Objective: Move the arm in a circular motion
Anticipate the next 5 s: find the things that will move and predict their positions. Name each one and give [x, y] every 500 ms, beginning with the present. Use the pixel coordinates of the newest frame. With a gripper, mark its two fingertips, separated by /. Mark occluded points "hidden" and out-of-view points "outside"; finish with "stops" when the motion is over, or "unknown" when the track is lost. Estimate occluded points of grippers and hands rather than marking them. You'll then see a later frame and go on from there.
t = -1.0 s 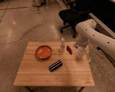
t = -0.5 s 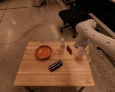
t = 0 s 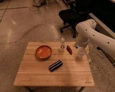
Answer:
robot's right gripper: [85, 54]/[73, 47] [85, 54]/[73, 47] [85, 54]/[73, 47] [85, 54]/[73, 47] [81, 48]/[70, 43] [69, 45]/[58, 42] [60, 48]/[48, 48] [62, 59]/[48, 63] [72, 63]/[57, 63] [82, 54]/[69, 50] [74, 46]/[63, 43]

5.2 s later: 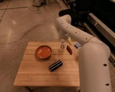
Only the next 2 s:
robot's right gripper: [69, 46]/[58, 43] [60, 48]/[48, 48] [59, 56]/[45, 58] [68, 62]/[53, 63] [79, 65]/[64, 62]

